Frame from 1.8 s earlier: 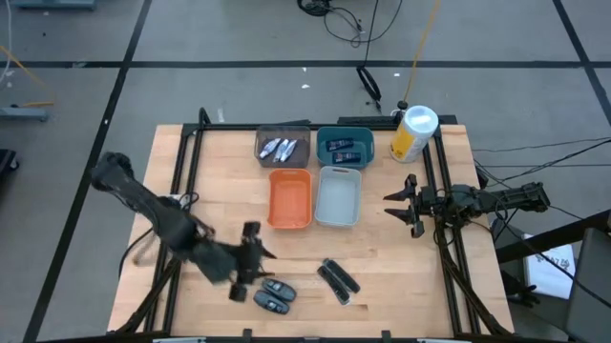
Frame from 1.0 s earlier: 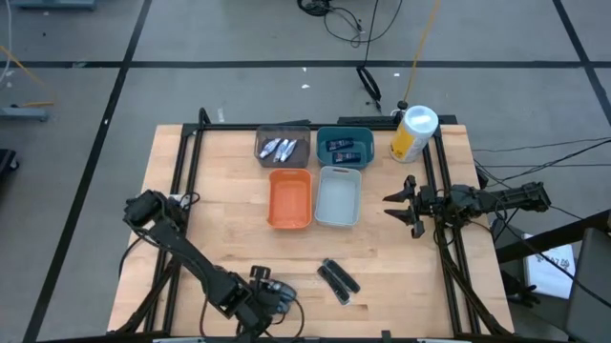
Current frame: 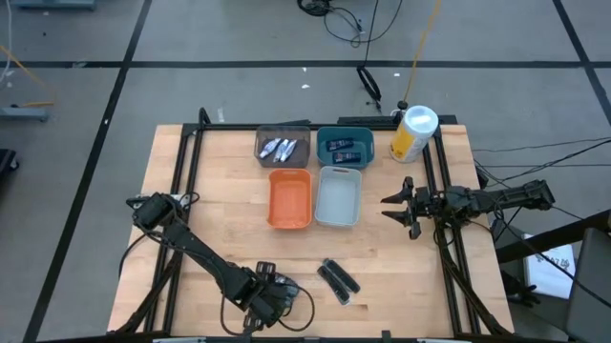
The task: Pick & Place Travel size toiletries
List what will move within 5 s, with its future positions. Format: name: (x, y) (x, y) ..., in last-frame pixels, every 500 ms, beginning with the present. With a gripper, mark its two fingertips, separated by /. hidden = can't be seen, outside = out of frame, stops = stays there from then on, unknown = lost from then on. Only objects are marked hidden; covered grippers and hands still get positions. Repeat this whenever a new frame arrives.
gray mini bottle: (273, 302) (275, 299) (278, 295) (281, 286) (285, 271) (291, 243) (293, 208) (290, 185) (288, 185) (290, 193) (290, 194)
robot's left gripper: (272, 287)/(268, 306) (276, 286)/(273, 300) (275, 287)/(272, 300) (272, 280)/(270, 294) (281, 265)/(280, 280) (288, 240)/(291, 255) (287, 205)/(293, 217) (283, 180)/(291, 188) (282, 188)/(291, 195) (282, 187)/(293, 198) (296, 199)/(301, 215)

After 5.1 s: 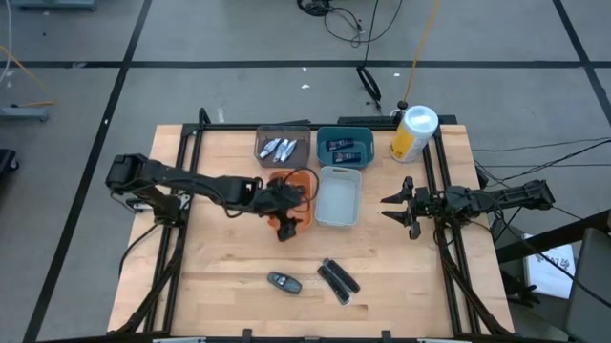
gray mini bottle: (284, 283) (284, 283) (284, 283) hidden hidden hidden (294, 257) (294, 257) (295, 257) (297, 252) (293, 239)
robot's left gripper: (298, 203)/(302, 219) (296, 256)/(290, 275) (293, 277)/(285, 295) (292, 276)/(285, 293) (290, 253)/(286, 270) (296, 248)/(294, 265) (296, 248)/(296, 259) (296, 250)/(295, 261) (297, 251)/(297, 262) (298, 246)/(298, 258) (294, 233)/(295, 245)

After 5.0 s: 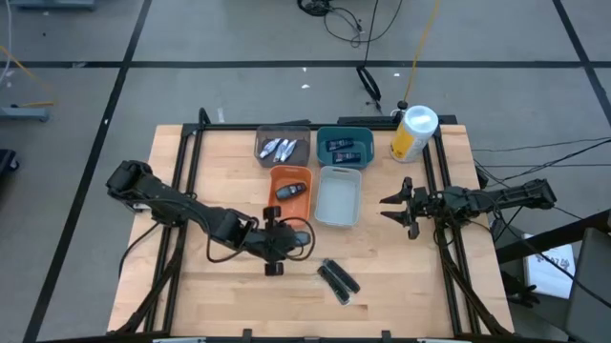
gray mini bottle: (293, 239) (290, 223) (290, 212) (289, 200) hidden hidden hidden hidden (287, 209) stops
robot's left gripper: (294, 233)/(295, 245) (290, 218)/(292, 229) (288, 198)/(291, 209) (287, 191)/(291, 201) (287, 196)/(292, 206) (288, 198)/(293, 208) (288, 198)/(293, 208) (287, 196)/(293, 210) (280, 189)/(288, 205) (257, 184)/(266, 201) (240, 192)/(247, 206)

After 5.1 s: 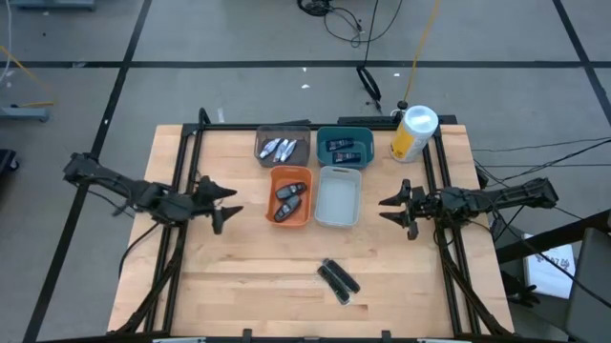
robot's left gripper: (239, 192)/(244, 206) (230, 189)/(230, 205) (238, 199)/(237, 215) stops
robot's right gripper: (380, 213)/(379, 203) (379, 213)/(378, 203) (379, 208)/(379, 198) (366, 235)/(364, 222) (334, 262)/(336, 246) (330, 289)/(334, 276) (329, 289)/(332, 277) (331, 289)/(333, 277) (331, 284)/(332, 281) (331, 282)/(331, 282) (325, 288)/(327, 275)

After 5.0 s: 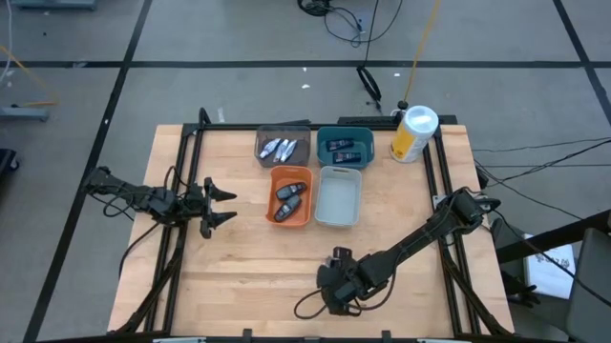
slim black packet: hidden hidden hidden hidden hidden (332, 275) (328, 261) (324, 243) (324, 217) (328, 198) hidden
robot's right gripper: (325, 288)/(327, 275) (328, 287)/(330, 270) (333, 283)/(334, 274) (331, 285)/(331, 276) (329, 284)/(330, 276) (325, 279)/(326, 271) (320, 264)/(322, 257) (315, 248)/(318, 240) (315, 224)/(318, 218) (318, 205)/(321, 198) (322, 193)/(327, 187)

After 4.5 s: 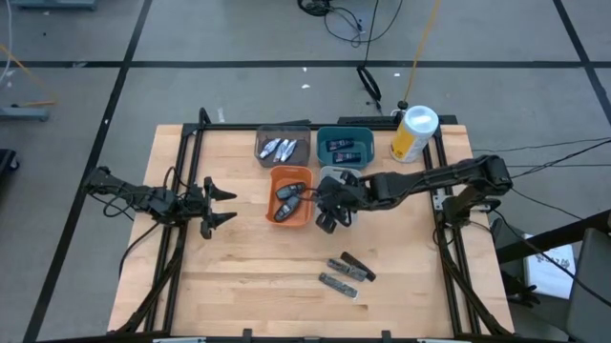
robot's right gripper: (318, 205)/(321, 198) (322, 193)/(327, 187) (332, 190)/(337, 185) (331, 191)/(337, 184) (327, 191)/(333, 184) (318, 214)/(320, 202) (320, 273)/(319, 256) (357, 258)/(361, 248) (355, 267)/(358, 260) (353, 272)/(358, 260) (353, 271)/(357, 255)

